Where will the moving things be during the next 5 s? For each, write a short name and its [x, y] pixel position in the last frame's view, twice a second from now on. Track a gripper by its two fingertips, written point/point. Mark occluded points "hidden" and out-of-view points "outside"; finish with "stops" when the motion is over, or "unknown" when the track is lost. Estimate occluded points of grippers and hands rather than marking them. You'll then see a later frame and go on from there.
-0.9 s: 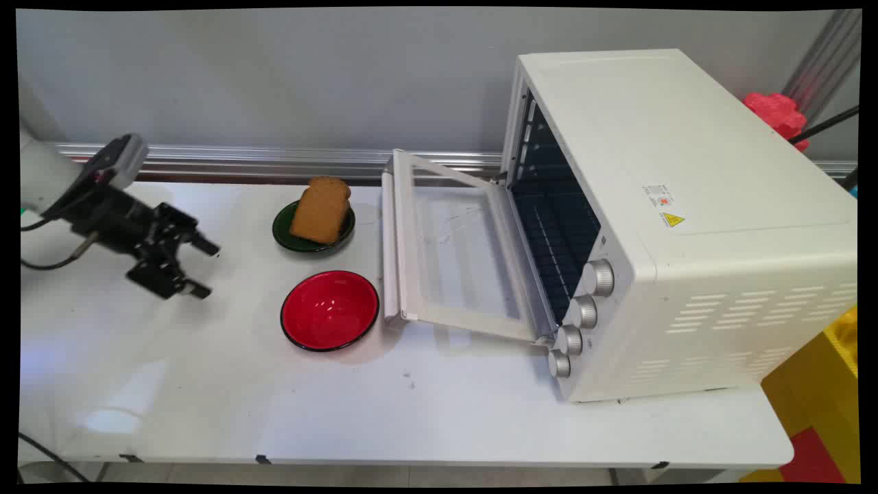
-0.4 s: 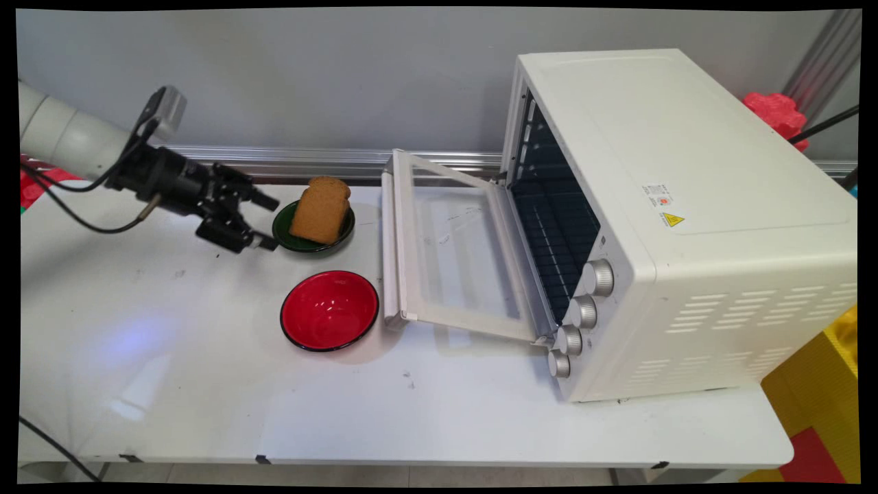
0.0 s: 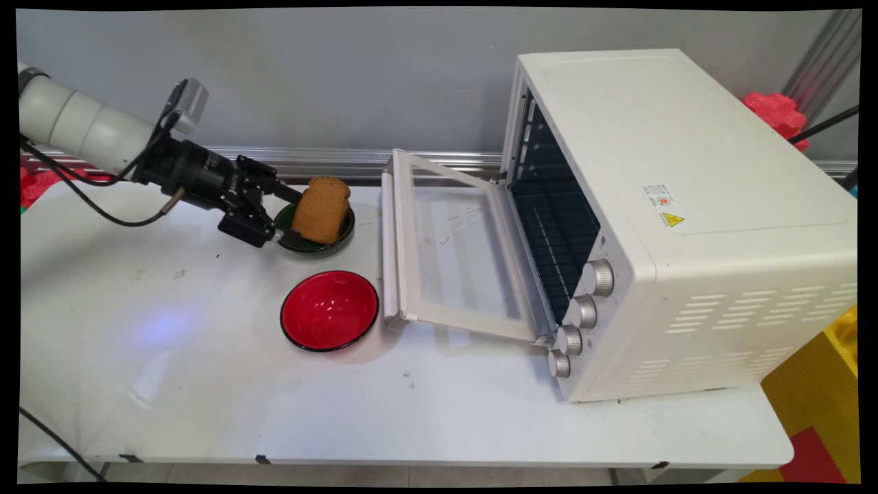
white-framed glass oven door: [454, 246] [454, 246] [454, 246] [454, 246] [454, 246] [454, 246] [455, 245] [455, 244] [457, 241] [464, 234] [473, 227]
black two-finger gripper: [305, 200]/[300, 242] [309, 204]/[305, 242] [317, 220]/[314, 236] [323, 227]/[320, 232] [348, 235]/[345, 240] [374, 246]/[371, 252] [381, 244]/[379, 251] [389, 242]/[386, 249] [397, 238]/[394, 245] [409, 223]/[406, 230] [427, 205]/[424, 212]

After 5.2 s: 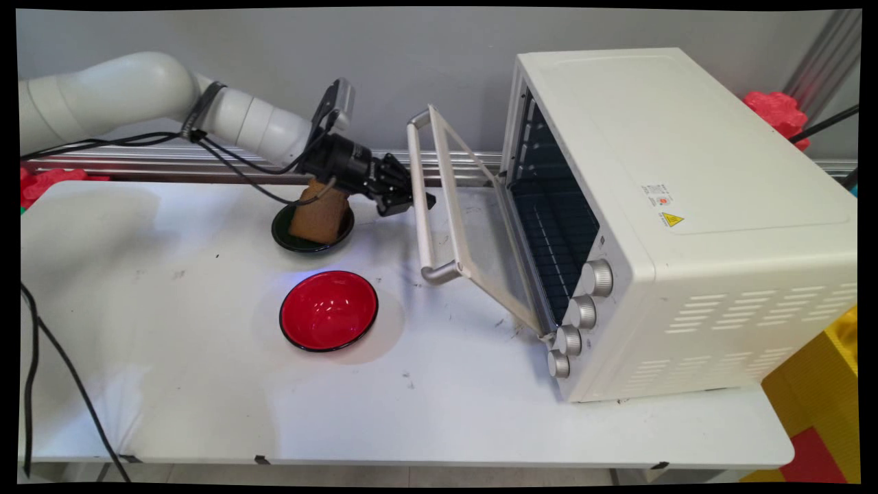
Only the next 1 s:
white-framed glass oven door: [477, 224] [486, 219] [497, 214]
black two-finger gripper: [435, 199]/[432, 206] [454, 190]/[451, 197] [468, 185]/[465, 192]

